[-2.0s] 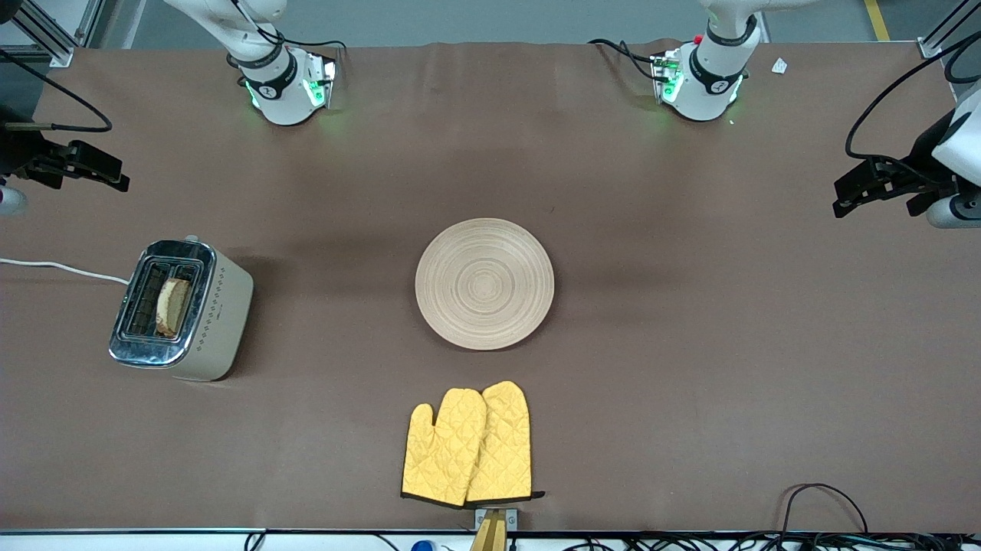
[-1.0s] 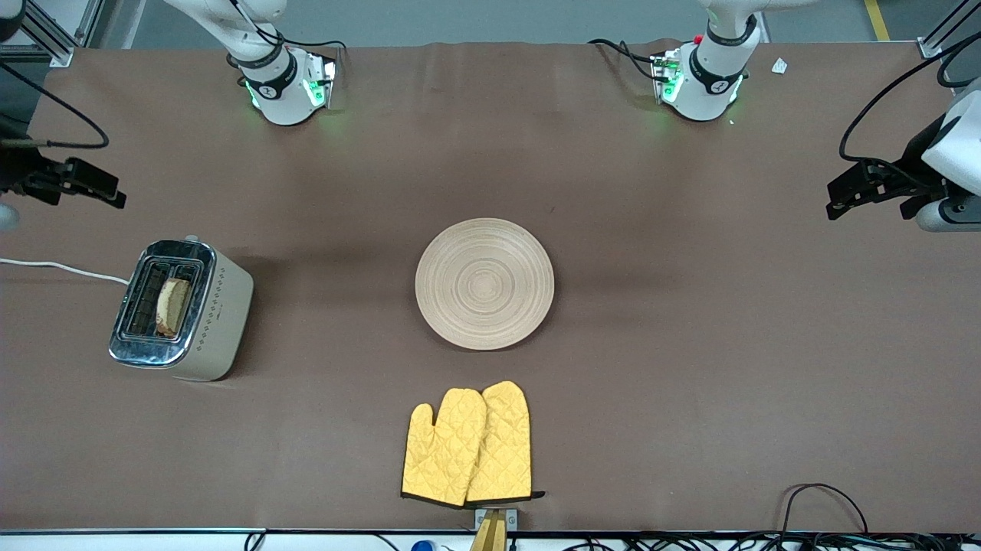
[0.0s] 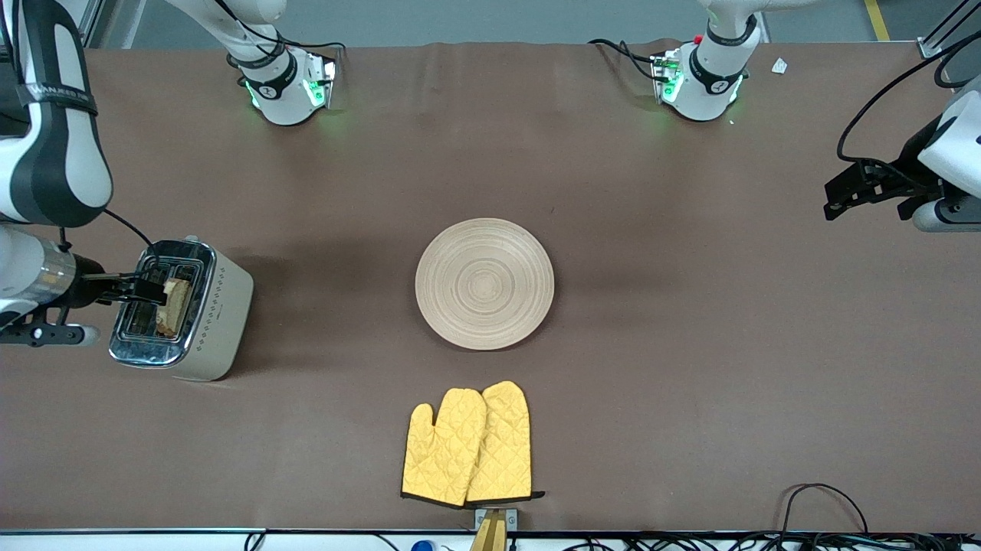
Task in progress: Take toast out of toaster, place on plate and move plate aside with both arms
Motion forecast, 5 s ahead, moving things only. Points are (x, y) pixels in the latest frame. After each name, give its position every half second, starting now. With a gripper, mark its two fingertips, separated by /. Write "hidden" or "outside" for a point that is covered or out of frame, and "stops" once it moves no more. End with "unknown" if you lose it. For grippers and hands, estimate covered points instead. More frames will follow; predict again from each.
slice of toast: (178, 306) (178, 306) (176, 306) (153, 299) (274, 289) (401, 279) (478, 277) (465, 282) stops
robot's right gripper: (111, 299)/(161, 300) (140, 308)/(180, 308) (160, 309)/(168, 309) (126, 295)/(133, 295) (230, 282)/(236, 282) (391, 272)/(396, 272) (463, 276)/(467, 277) (442, 284)/(445, 283) (444, 280)/(446, 280) (441, 278)/(443, 277) (430, 279)/(447, 277)

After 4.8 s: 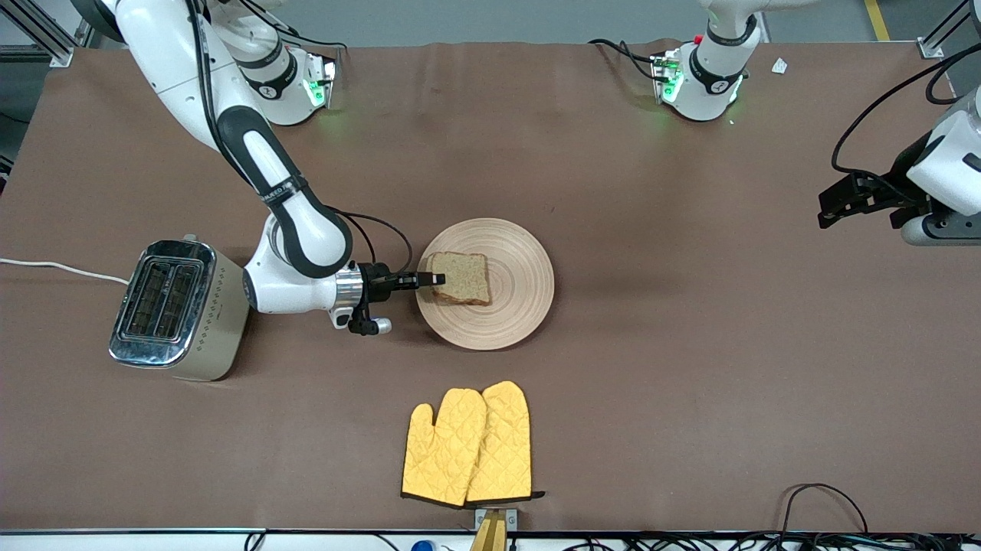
robot's left gripper: (823, 223)/(889, 223) (820, 226)/(886, 226) (768, 239)/(822, 244) (700, 271)/(737, 280) (668, 299)/(687, 316) (626, 305)/(640, 319) (582, 292)/(598, 303) (560, 289)/(574, 297) (551, 289)/(562, 297) (545, 289)/(555, 297) (543, 288)/(551, 294)
robot's right gripper: (437, 278)/(445, 277) (423, 282)/(446, 280) (392, 298)/(417, 293) (314, 308)/(344, 297) (143, 287)/(189, 271) (22, 216)/(89, 204) (45, 179)/(111, 172) (61, 177)/(124, 170) (81, 176)/(144, 168) stops

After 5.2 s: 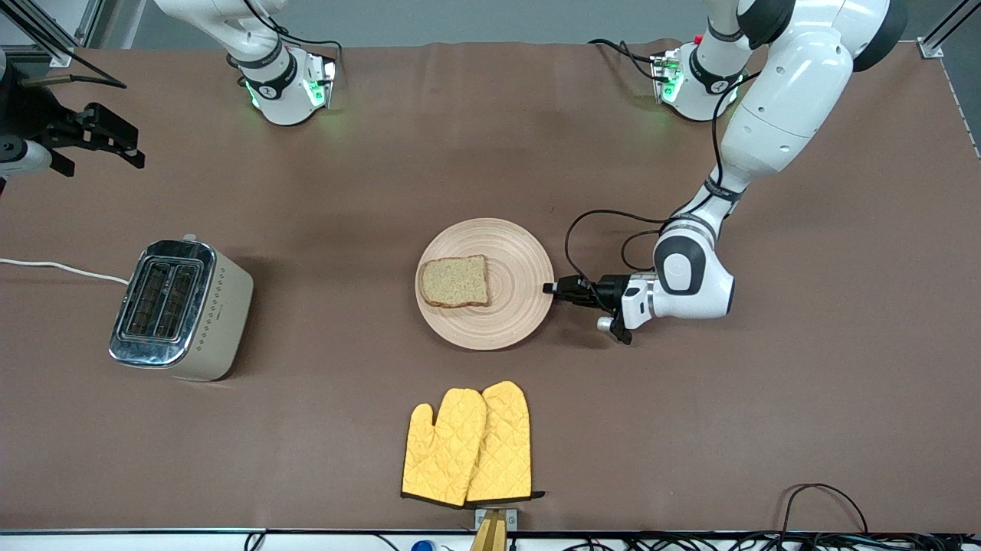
slice of toast: (455, 282) (457, 286) (474, 305) (552, 323) (625, 339) (676, 346) (684, 342) stops
round wooden plate: (484, 283) (487, 287) (506, 306) (587, 323) (661, 337) (710, 342) (717, 336) stops
robot's left gripper: (543, 288)/(550, 294) (545, 292)/(546, 294) (569, 310)/(570, 311) (653, 322)/(654, 323) (734, 333)/(735, 334) (778, 330)/(779, 330) (778, 324)/(778, 325) (778, 321)/(778, 322) (773, 320)/(773, 321) (800, 329)/(800, 332) (820, 353)/(828, 351)
robot's right gripper: (75, 170)/(140, 162) (76, 167)/(141, 159) (76, 167)/(141, 159) (76, 167)/(141, 159) (77, 167)/(141, 159) (77, 167)/(141, 159) (77, 167)/(141, 159) (77, 167)/(141, 159) (77, 167)/(142, 159) (70, 166)/(136, 159) (52, 164)/(118, 160)

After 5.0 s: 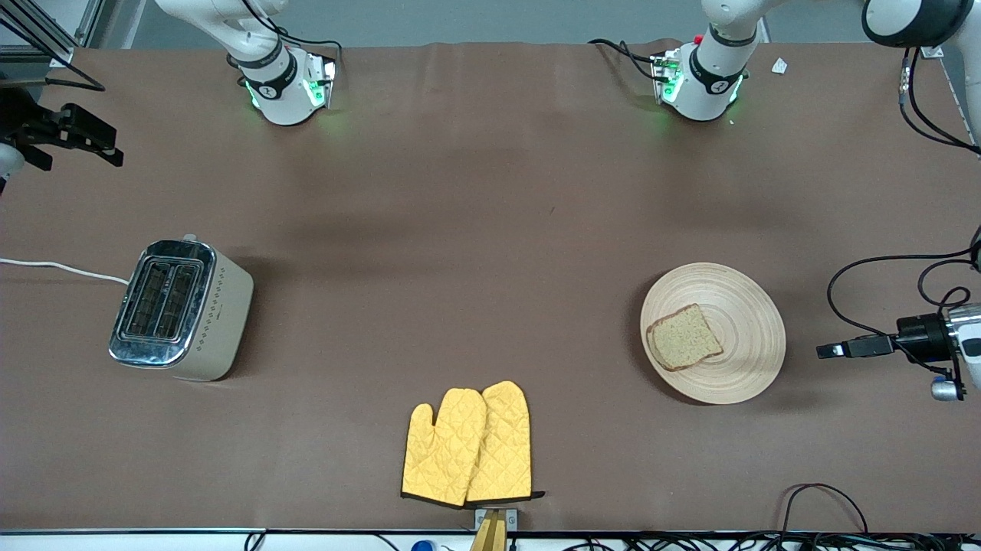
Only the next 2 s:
robot's left gripper: (820, 354)/(830, 351) (815, 333)/(848, 325) (824, 298)/(881, 291) (841, 257)/(906, 251) (822, 204)/(888, 200)
robot's right gripper: (52, 164)/(118, 160) (47, 164)/(113, 161) (31, 165)/(96, 165) stops

